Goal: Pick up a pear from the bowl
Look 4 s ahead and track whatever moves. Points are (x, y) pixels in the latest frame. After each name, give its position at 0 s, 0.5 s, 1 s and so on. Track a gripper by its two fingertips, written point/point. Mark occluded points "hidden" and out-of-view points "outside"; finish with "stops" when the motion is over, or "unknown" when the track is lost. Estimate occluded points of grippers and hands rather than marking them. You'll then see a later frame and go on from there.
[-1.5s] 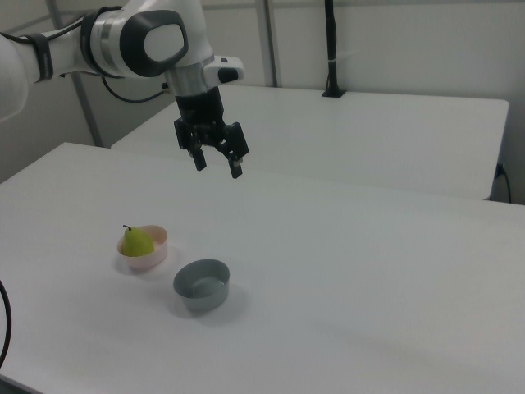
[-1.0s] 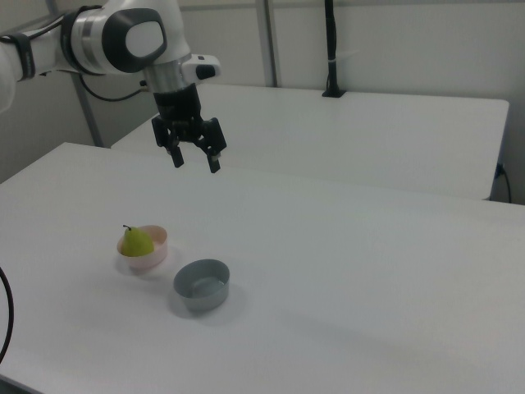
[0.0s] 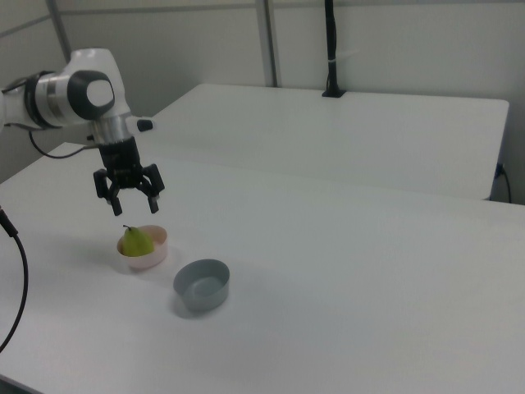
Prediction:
green pear: (137, 244) (138, 243) (140, 242) (147, 241) (180, 238) (213, 235) (238, 234) (240, 241) (243, 247)
gripper: (154, 212)/(121, 215) (157, 238)/(125, 241) (154, 244)/(130, 247) (154, 232)/(130, 235) (186, 196)/(162, 196) (241, 204)/(217, 201) (252, 236)/(230, 233) (255, 241)/(231, 238) (258, 234)/(228, 230)

